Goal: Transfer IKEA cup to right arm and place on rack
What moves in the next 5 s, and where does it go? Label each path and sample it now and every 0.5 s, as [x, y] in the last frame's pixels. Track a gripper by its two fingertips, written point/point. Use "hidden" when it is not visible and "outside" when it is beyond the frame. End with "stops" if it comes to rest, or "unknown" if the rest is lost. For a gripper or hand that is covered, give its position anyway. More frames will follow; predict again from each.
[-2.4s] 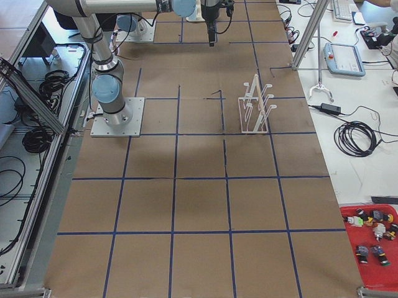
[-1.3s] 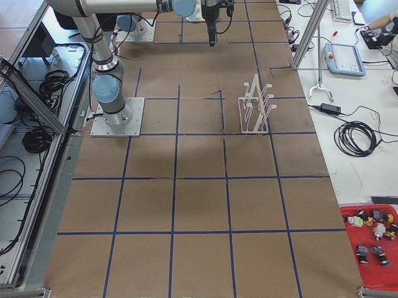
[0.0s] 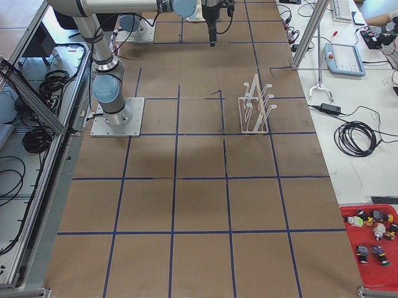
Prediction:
robot's left gripper: outside outside outside outside/[217, 0] [213, 4]/[213, 11] [212, 8]/[211, 15] [211, 10]/[211, 15] [211, 12]/[211, 13] [213, 0]/[213, 1] outside outside
robot's right gripper: [212, 34]/[213, 46] [212, 34]/[213, 46] [212, 34]/[213, 46] [212, 34]/[213, 46] [212, 34]/[213, 46] [212, 34]/[213, 46] [217, 32]/[218, 45] [224, 25]/[223, 41] [225, 14]/[222, 32] [219, 8]/[215, 27] [220, 6]/[215, 24]

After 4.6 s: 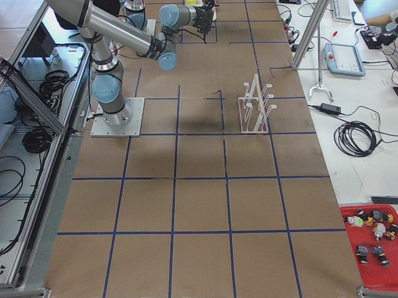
white cup: hidden [223, 0] [226, 4] [228, 8] [225, 14] [224, 17] stops
robot's left gripper: outside outside outside [224, 6]/[224, 6] [219, 14]/[219, 14] [218, 16]/[218, 17] stops
robot's right gripper: [219, 7]/[215, 26] [221, 6]/[216, 25] [224, 8]/[218, 26] [224, 15]/[216, 32] [223, 17]/[214, 32] [223, 15]/[213, 29] [227, 15]/[217, 29] stops

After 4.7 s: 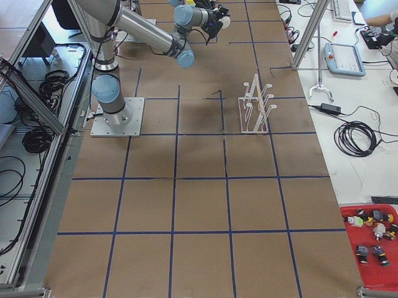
white cup: [223, 19] [223, 19] [226, 20] [238, 24] [251, 35] [264, 49] [276, 62] [276, 70] [275, 78] [271, 85] [267, 91]
robot's left gripper: [215, 17]/[215, 17] [218, 16]/[213, 17] [221, 13]/[209, 14] [224, 4]/[214, 6] [232, 3]/[229, 7] [224, 2]/[224, 9] outside outside outside outside outside/[190, 5]
robot's right gripper: [229, 16]/[222, 26] [230, 16]/[223, 26] [231, 15]/[224, 25] [244, 18]/[238, 29] [259, 28]/[255, 41] [272, 42]/[271, 55] [280, 55]/[283, 66] [281, 65]/[285, 74] [280, 71]/[283, 81] [276, 74]/[279, 84] [273, 72]/[277, 85]

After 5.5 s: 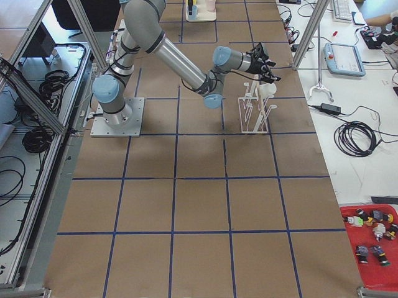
light blue cup: [192, 12] hidden hidden hidden hidden hidden hidden hidden hidden [230, 12] [227, 13]
robot's left gripper: [192, 8]/[192, 15] [193, 10]/[192, 17] [193, 11]/[192, 16] [195, 10]/[195, 11] outside outside outside outside [234, 1]/[233, 1] [224, 12]/[224, 12] [219, 14]/[219, 14]
robot's right gripper: [276, 66]/[280, 79] [276, 41]/[282, 54] [265, 15]/[271, 28] [249, 6]/[253, 24] [237, 1]/[237, 22] outside/[229, 19] [230, 1]/[225, 19] [230, 5]/[224, 23] [229, 8]/[221, 23] [228, 11]/[219, 26] [228, 15]/[218, 28]

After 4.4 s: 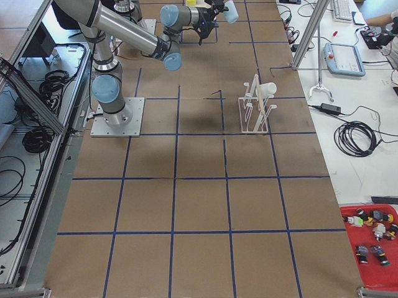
light blue cup: [230, 12] [227, 13] [225, 15] [225, 15] [225, 16] [225, 16] [225, 15] [225, 15] [225, 14] [228, 15] [241, 26]
robot's left gripper: [225, 12]/[224, 12] [220, 14]/[220, 14] [219, 15]/[218, 15] [219, 14]/[218, 15] [219, 14]/[218, 14] [218, 14]/[218, 14] [218, 14]/[218, 14] [219, 13]/[218, 13] [223, 9]/[213, 11] [227, 0]/[217, 4] outside
robot's right gripper: [228, 11]/[219, 25] [228, 15]/[218, 28] [227, 16]/[217, 28] [229, 14]/[217, 26] [233, 14]/[221, 26] [235, 14]/[223, 26] [234, 16]/[226, 24] [233, 16]/[226, 24] [233, 16]/[226, 23] [236, 16]/[229, 24] [255, 22]/[247, 31]

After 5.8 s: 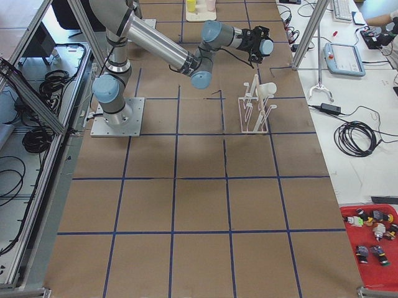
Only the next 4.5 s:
light blue cup: [265, 47] [271, 68] [275, 81] [276, 89] [277, 96] [277, 98] [277, 100] [276, 103] [274, 108] [272, 112]
robot's right gripper: [274, 42]/[270, 55] [281, 63]/[281, 74] [287, 84]/[290, 93] [292, 87]/[295, 96] [286, 90]/[289, 99] [286, 94]/[288, 103] [287, 94]/[290, 103] [286, 96]/[288, 106] [285, 96]/[287, 108] [284, 94]/[287, 108]

